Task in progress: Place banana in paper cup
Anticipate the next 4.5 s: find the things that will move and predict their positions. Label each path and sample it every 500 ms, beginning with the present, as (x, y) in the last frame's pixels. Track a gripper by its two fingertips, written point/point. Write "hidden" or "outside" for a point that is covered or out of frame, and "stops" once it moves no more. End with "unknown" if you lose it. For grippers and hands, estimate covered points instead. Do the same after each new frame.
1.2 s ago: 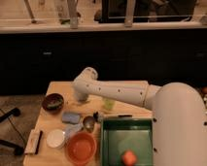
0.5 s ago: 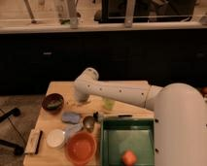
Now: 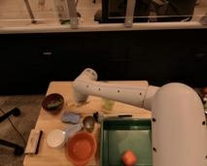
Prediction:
yellow banana: (74, 103) (69, 108) (64, 112) (56, 121) (49, 129) (48, 133) (49, 137) (49, 139) stops
robot's right gripper: (76, 109)/(74, 99) (72, 107)/(71, 105) (66, 113)/(65, 111) (59, 120)/(58, 118) (50, 129)/(49, 128) (48, 135)/(47, 133) (51, 136)/(50, 135) (52, 138)/(50, 137) (54, 140)/(47, 137) (60, 143)/(40, 134)

